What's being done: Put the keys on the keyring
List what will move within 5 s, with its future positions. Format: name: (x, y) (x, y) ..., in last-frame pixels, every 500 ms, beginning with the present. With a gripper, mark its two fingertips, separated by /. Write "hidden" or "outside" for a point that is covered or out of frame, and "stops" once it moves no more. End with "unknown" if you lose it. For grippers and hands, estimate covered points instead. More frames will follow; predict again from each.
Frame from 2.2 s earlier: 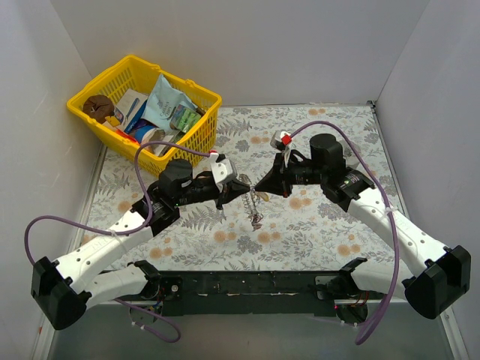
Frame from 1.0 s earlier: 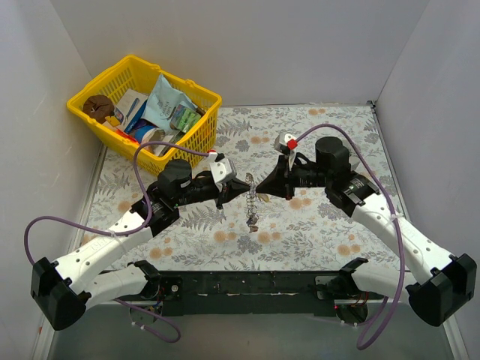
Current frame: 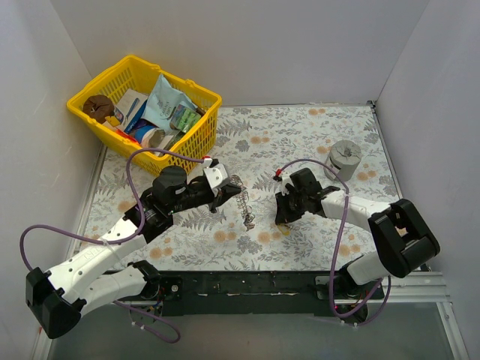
key with yellow tag: (283, 228) (283, 227) (283, 228) (282, 228) (279, 221) (270, 206) (261, 191) (255, 199) (253, 201) stops
robot's right gripper: (276, 221)/(277, 221) (274, 216)/(282, 213) (276, 220)/(280, 219) (277, 222)/(277, 222) (275, 210)/(275, 210) (268, 194)/(268, 194) (261, 180)/(261, 180) (252, 194)/(252, 194) stops

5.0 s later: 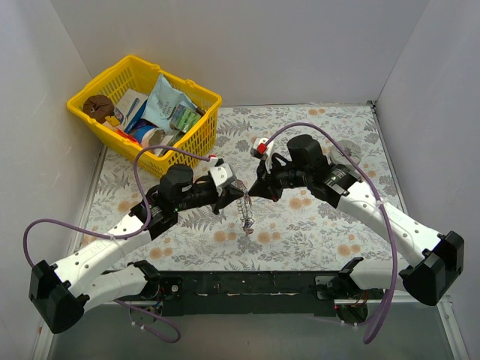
large metal keyring with small loops: (245, 205) (242, 207) (245, 205) (246, 205) (248, 205) (248, 204) (250, 206) (250, 203) (255, 214) stops
key with yellow tag: (250, 201) (247, 202) (248, 200) (252, 199) (255, 200) (254, 200) (254, 200) (256, 200) (263, 209) stops
robot's left gripper: (244, 193)/(244, 195) (241, 195)/(242, 197) (243, 193)/(244, 194) (246, 192)/(247, 194) (248, 191)/(248, 193) (248, 191)/(249, 193) (247, 190)/(249, 197) (250, 180)/(253, 195) (252, 186)/(256, 202) (257, 192)/(258, 202) (258, 199)/(258, 201)
robot's right gripper: (249, 192)/(249, 192) (246, 195)/(246, 195) (254, 200)/(260, 180) (253, 195)/(254, 181) (251, 193)/(250, 185) (250, 189)/(250, 189) (252, 190)/(252, 190) (253, 190)/(253, 190) (259, 202)/(259, 202) stops

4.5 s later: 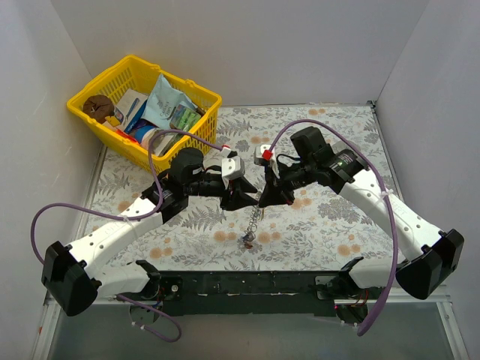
large metal keyring with small loops: (254, 218) (255, 214) (254, 209) (253, 206) (252, 205) (253, 206) (246, 207) (247, 206) (250, 208) stops
key with yellow tag: (262, 212) (262, 210) (260, 204) (258, 197) (257, 195) (257, 194) (257, 192) (257, 194) stops
robot's left gripper: (257, 192)/(258, 202) (258, 199)/(258, 201) (257, 197)/(257, 198) (252, 191)/(252, 192) (251, 187)/(252, 188) (253, 188)/(253, 190) stops
robot's right gripper: (258, 204)/(258, 204) (259, 202)/(259, 202) (257, 199)/(258, 193) (263, 187)/(264, 175) (261, 191)/(260, 181) (260, 192)/(259, 184) (257, 193)/(257, 193) (257, 195)/(257, 195) (258, 201)/(258, 201) (264, 199)/(263, 187) (260, 192)/(259, 183)

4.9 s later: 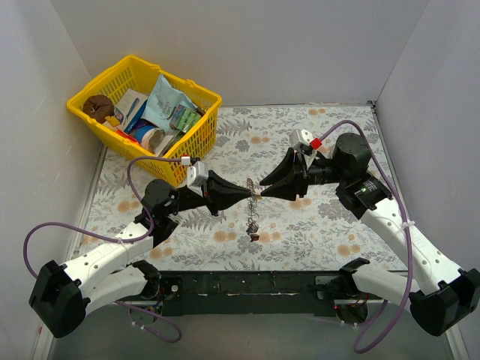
large metal keyring with small loops: (252, 207) (251, 208) (251, 209) (250, 208) (255, 207) (258, 216) (260, 217) (259, 213) (257, 209) (256, 205) (251, 200)
key with yellow tag: (257, 197) (255, 199) (254, 201) (253, 201) (261, 200) (264, 207) (263, 209) (262, 206) (261, 201) (260, 197) (255, 191)
robot's left gripper: (251, 191)/(251, 193) (251, 192)/(251, 194) (252, 192)/(252, 193) (251, 189)/(252, 193) (247, 176)/(253, 196) (255, 192)/(256, 204) (259, 197)/(259, 203) (260, 198)/(260, 202) (260, 197)/(260, 198) (256, 186)/(257, 187) (250, 180)/(251, 181)
robot's right gripper: (260, 192)/(259, 183) (255, 194)/(254, 186) (252, 195)/(251, 193) (251, 195)/(251, 195) (258, 193)/(258, 193) (262, 203)/(262, 203) (261, 204)/(261, 204) (261, 204)/(261, 204) (260, 201)/(260, 201) (261, 198)/(261, 188) (263, 194)/(264, 181)

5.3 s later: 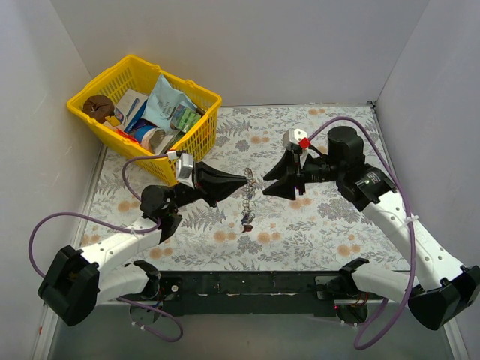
large metal keyring with small loops: (248, 197) (250, 199) (250, 200) (249, 200) (247, 201) (247, 201) (247, 200) (246, 199) (245, 198) (246, 204) (248, 211)
key with yellow tag: (252, 188) (254, 190) (254, 191) (254, 191) (253, 193) (252, 192) (252, 191) (251, 191) (250, 191) (255, 194) (260, 199)
robot's left gripper: (247, 178)/(247, 180) (249, 182)/(249, 184) (249, 182)/(249, 183) (249, 181)/(249, 183) (249, 181)/(249, 183) (249, 181)/(249, 182) (248, 181)/(248, 182) (248, 181)/(248, 182) (246, 181)/(247, 182) (248, 162)/(253, 188) (248, 186)/(249, 201)
robot's right gripper: (262, 191)/(263, 179) (259, 186)/(259, 175) (256, 186)/(255, 181) (255, 186)/(255, 186) (254, 191)/(254, 191) (257, 193)/(257, 182) (254, 184)/(254, 175) (251, 186)/(251, 182) (248, 185)/(248, 185) (247, 183)/(247, 183) (251, 197)/(251, 197)

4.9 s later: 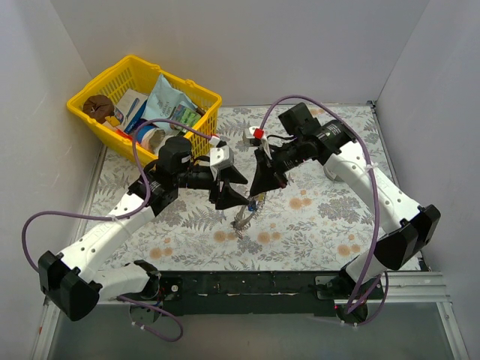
large metal keyring with small loops: (247, 210) (252, 216) (251, 217) (250, 208) (249, 201) (250, 193) (249, 195) (246, 196) (247, 194) (244, 194) (243, 196)
key with yellow tag: (260, 197) (257, 206) (257, 206) (262, 201) (258, 193) (255, 184) (254, 181) (254, 183) (253, 187) (251, 188) (249, 188)
robot's left gripper: (248, 183)/(249, 201) (251, 194)/(251, 203) (254, 200)/(253, 202) (253, 191)/(253, 193) (249, 179)/(250, 181) stops
robot's right gripper: (249, 193)/(249, 193) (253, 203)/(253, 203) (253, 202)/(253, 202) (254, 198)/(253, 192) (258, 191)/(258, 172) (258, 186)/(258, 170) (256, 179)/(256, 169) (255, 181)/(255, 180) (254, 183)/(254, 183) (252, 185)/(252, 185) (250, 187)/(250, 182)

